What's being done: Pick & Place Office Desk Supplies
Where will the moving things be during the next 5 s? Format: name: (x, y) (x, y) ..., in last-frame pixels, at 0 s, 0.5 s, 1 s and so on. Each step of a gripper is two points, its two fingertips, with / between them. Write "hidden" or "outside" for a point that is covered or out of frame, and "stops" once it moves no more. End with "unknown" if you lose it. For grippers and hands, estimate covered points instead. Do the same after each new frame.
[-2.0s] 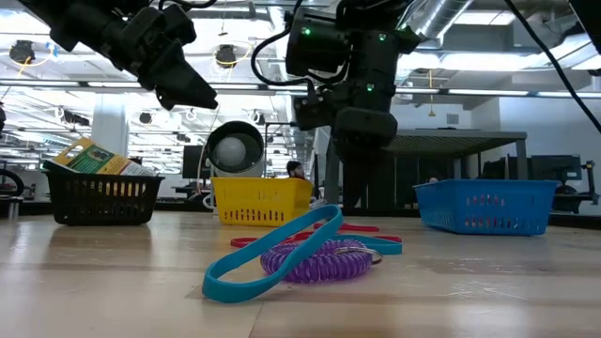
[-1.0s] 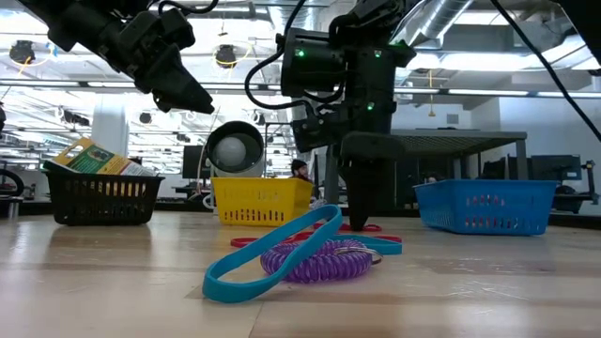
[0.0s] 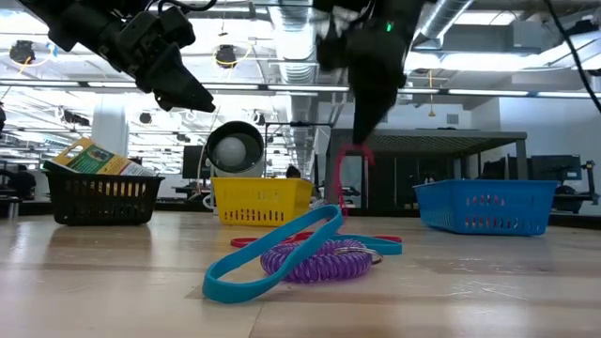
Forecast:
small red rubber band: (353, 178) (321, 117) (289, 117) (291, 107) (286, 114) (270, 144) hidden hidden hidden hidden hidden
robot's left gripper: (214, 108)/(212, 101) (220, 100)/(218, 92) (222, 96)/(220, 88) (222, 95)/(221, 87) (223, 95)/(221, 87) (223, 95)/(221, 87) (223, 95)/(221, 87) (229, 66)/(223, 54) (241, 50)/(227, 30) (242, 164)/(229, 152) (255, 220)/(243, 221)
robot's right gripper: (356, 148)/(356, 148) (331, 85)/(331, 85) (309, 77)/(309, 77) (300, 69)/(300, 69) (290, 82)/(290, 82) (272, 125)/(272, 125) (269, 122)/(276, 131) (292, 83)/(301, 100) (382, 74)/(387, 81) (459, 94)/(461, 95) (482, 101)/(486, 102)

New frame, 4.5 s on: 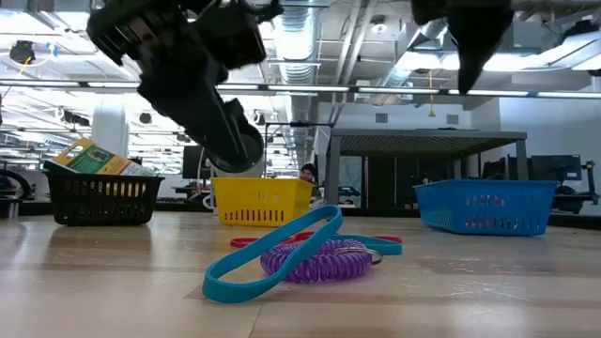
long red rubber band: (316, 240) (315, 240) (315, 240) (308, 224) (293, 168) (265, 117) (243, 114) (259, 117) (261, 120) (259, 139) (258, 181)
robot's left gripper: (242, 164)/(229, 152) (255, 220)/(243, 221) (255, 238)/(247, 243) (245, 234)/(245, 234) (263, 93)/(263, 93) (275, 45)/(275, 45) (254, 59)/(254, 59) (258, 65)/(258, 65) (258, 65)/(258, 65) (258, 77)/(258, 77) (259, 142)/(260, 141)
robot's right gripper: (459, 94)/(461, 95) (482, 101)/(486, 102) (478, 100)/(482, 102) (479, 99)/(482, 101) (477, 98)/(479, 100) (463, 95)/(467, 96) (462, 96)/(466, 97) (458, 96)/(462, 97) (458, 96)/(462, 97) (454, 94)/(459, 96) (452, 89)/(456, 92)

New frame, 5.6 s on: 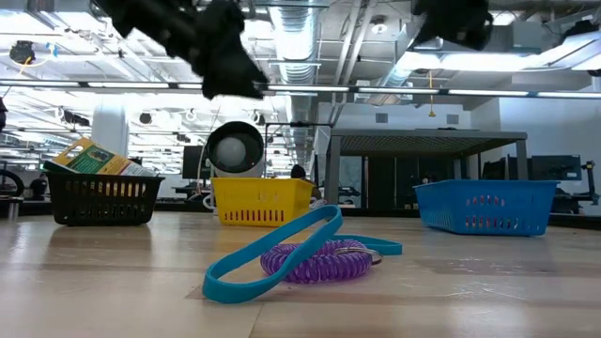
teal rubber band: (272, 254) (272, 254) (272, 254) (272, 254) (272, 254) (255, 257) (254, 257) (290, 258) (324, 108) (320, 92) (307, 107)
robot's left gripper: (263, 97)/(266, 84) (233, 73)/(227, 56) (225, 62)/(216, 43) (229, 53)/(219, 34) (230, 51)/(220, 32) (231, 49)/(222, 29) (231, 48)/(222, 28) (231, 48)/(222, 28) (231, 48)/(222, 28) (235, 40)/(226, 19) (235, 39)/(226, 19)
robot's right gripper: (416, 24)/(418, 45) (391, 37)/(395, 73) (360, 122)/(383, 183) (339, 150)/(358, 190) (315, 157)/(336, 197) (309, 205)/(333, 244) (314, 211)/(327, 232) (323, 221)/(323, 222) (325, 96)/(325, 96) (323, 79)/(323, 79) (309, 101)/(309, 101)

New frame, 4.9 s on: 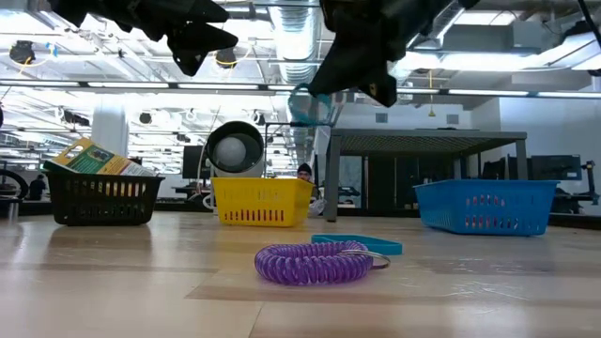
teal rubber band: (310, 105) (296, 115) (265, 130) (255, 142) (264, 148) hidden hidden hidden hidden hidden hidden
robot's left gripper: (235, 39)/(226, 19) (237, 39)/(228, 19) (240, 35)/(232, 14) (239, 36)/(231, 15) (239, 36)/(231, 15) (239, 35)/(231, 15) (239, 35)/(231, 15) (239, 36)/(231, 16) (238, 38)/(229, 16) (278, 61)/(270, 42) (284, 131)/(261, 132)
robot's right gripper: (312, 95)/(312, 95) (290, 96)/(290, 96) (269, 115)/(269, 115) (273, 129)/(273, 129) (276, 143)/(276, 143) (276, 142)/(276, 142) (271, 138)/(276, 143) (282, 131)/(295, 143) (373, 51)/(377, 70) (440, 33)/(442, 50) (442, 41)/(444, 59)

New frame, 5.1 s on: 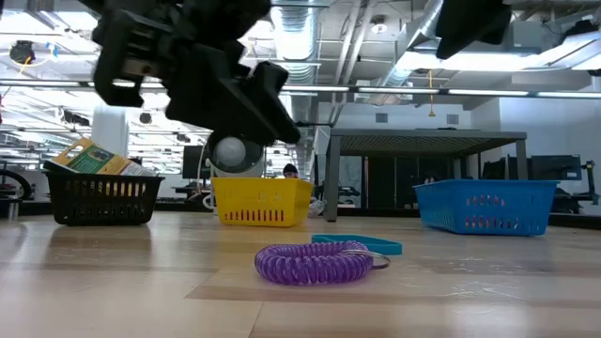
teal rubber band: (357, 244) (357, 244) (358, 244) (359, 244) (354, 234) (341, 210) (321, 170) (283, 85) (269, 91) (264, 145) (266, 160)
robot's left gripper: (293, 136)/(271, 139) (320, 182)/(291, 187) (338, 210)/(314, 219) (321, 235)/(304, 241) (323, 235)/(323, 235) (313, 224)/(312, 224) (311, 140)/(311, 140) (270, 55)/(270, 55) (259, 72)/(259, 72) (262, 145)/(262, 145) (268, 148)/(268, 148)
robot's right gripper: (438, 42)/(440, 60) (436, 37)/(437, 56) (431, 37)/(432, 55) (428, 35)/(429, 53) (422, 36)/(423, 52) (422, 36)/(423, 53) (423, 37)/(423, 53) (422, 35)/(422, 51) (414, 38)/(416, 52) stops

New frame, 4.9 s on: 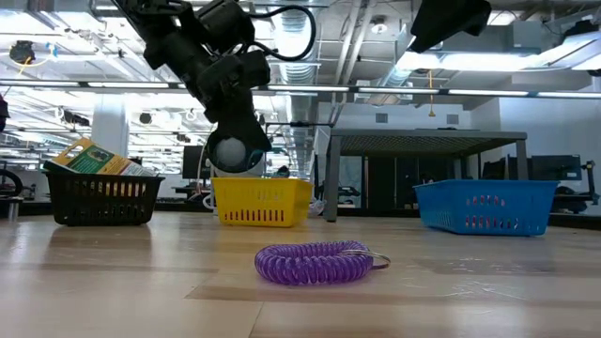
purple coil keychain: (317, 263) (317, 263) (317, 263) (317, 263) (317, 263) (317, 263) (317, 263) (317, 263) (317, 263) (317, 263) (342, 260)
robot's left gripper: (267, 148)/(267, 148) (268, 147)/(268, 147) (267, 151)/(267, 150) (265, 155)/(267, 150) (283, 59)/(268, 28) (253, 43)/(230, 17) (246, 16)/outside (212, 2)/outside (207, 13)/outside stops
robot's right gripper: (413, 39)/(415, 53) (413, 39)/(415, 53) (413, 39)/(415, 53) (413, 39)/(415, 53) (410, 38)/(413, 53) outside/(398, 24) (365, 37)/(366, 68) (353, 139)/(357, 156) (344, 213)/(349, 219) (331, 232)/(339, 234) (342, 267)/(349, 265)

